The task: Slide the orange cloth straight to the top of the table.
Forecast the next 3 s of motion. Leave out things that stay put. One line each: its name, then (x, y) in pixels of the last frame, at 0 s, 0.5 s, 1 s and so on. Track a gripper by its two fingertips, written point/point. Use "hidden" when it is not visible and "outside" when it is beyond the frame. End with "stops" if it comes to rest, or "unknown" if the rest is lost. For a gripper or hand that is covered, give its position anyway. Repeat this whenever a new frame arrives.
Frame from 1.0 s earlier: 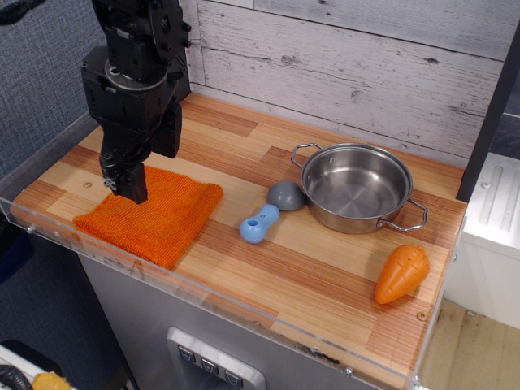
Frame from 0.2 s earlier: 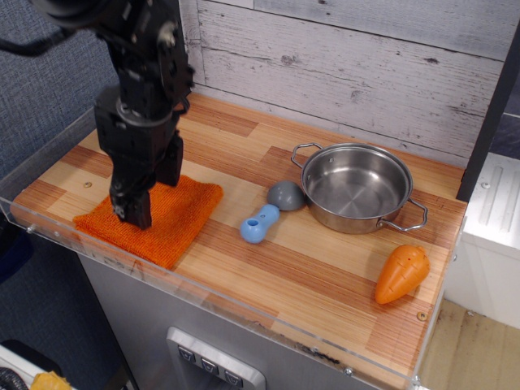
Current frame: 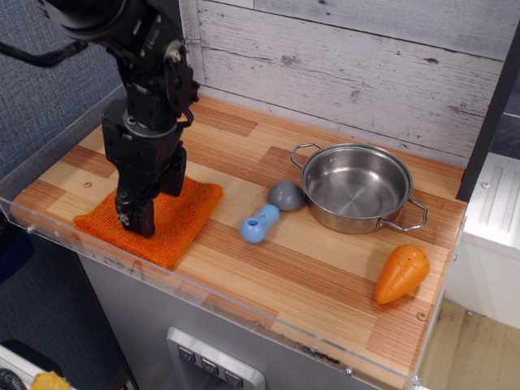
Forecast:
orange cloth: (149, 214) (149, 204) (160, 185) (203, 152) (220, 144) (232, 153) (235, 156)
black robot gripper: (145, 235)/(172, 194) (147, 226)/(172, 189) (158, 206)/(180, 171) (202, 170)/(222, 139) (219, 162)/(238, 132) (230, 164)/(249, 134) (224, 137)/(244, 105)

